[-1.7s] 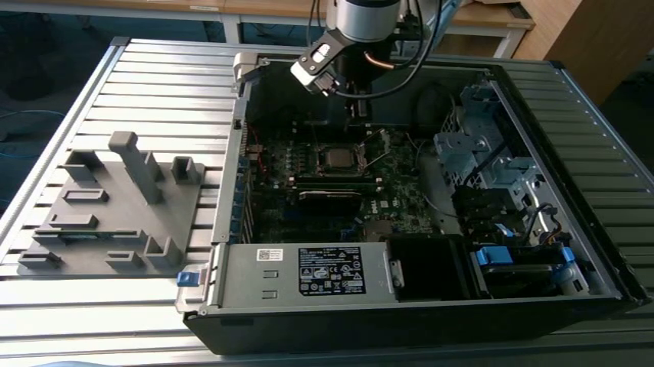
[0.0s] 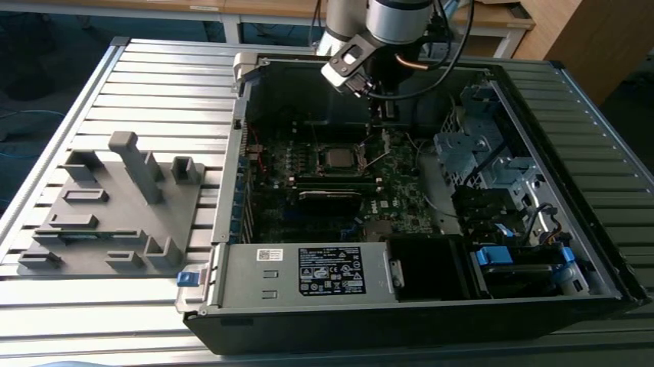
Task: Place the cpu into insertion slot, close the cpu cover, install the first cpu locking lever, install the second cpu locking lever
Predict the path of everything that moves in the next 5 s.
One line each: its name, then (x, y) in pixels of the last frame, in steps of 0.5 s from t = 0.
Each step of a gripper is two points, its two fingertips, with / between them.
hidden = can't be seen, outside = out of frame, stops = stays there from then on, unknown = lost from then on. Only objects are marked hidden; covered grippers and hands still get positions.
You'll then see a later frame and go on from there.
gripper: (376, 133)/(376, 133) (382, 133)/(382, 133) (388, 133)/(388, 133) (395, 133)/(395, 133) (399, 133)/(399, 133) (401, 134)/(401, 134) (401, 138)/(401, 138) (400, 141)/(400, 141) (400, 141)/(400, 141) (396, 141)/(396, 141) (385, 142)/(385, 142)

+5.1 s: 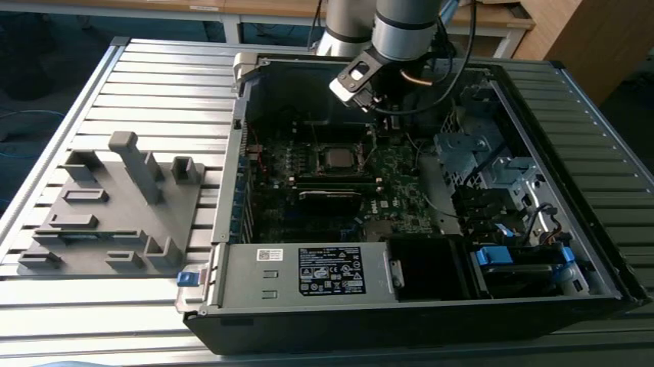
metal CPU socket cover: (368, 146) (363, 145) (351, 150) (339, 158) stops
gripper: (383, 142)/(383, 142) (371, 142)/(371, 142) (360, 143)/(360, 143) (354, 143)/(354, 143) stops

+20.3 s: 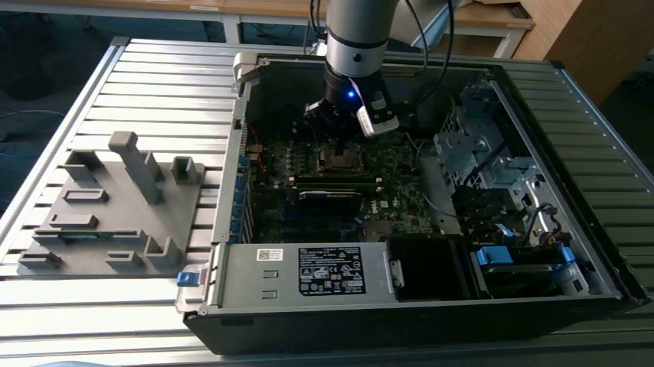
gripper: (341, 153)/(341, 153) (339, 153)/(339, 153) (337, 153)/(337, 153) (334, 153)/(334, 153) (327, 154)/(327, 154) (326, 154)/(326, 154) (336, 154)/(336, 154) (338, 154)/(338, 154) (341, 153)/(341, 153) stops

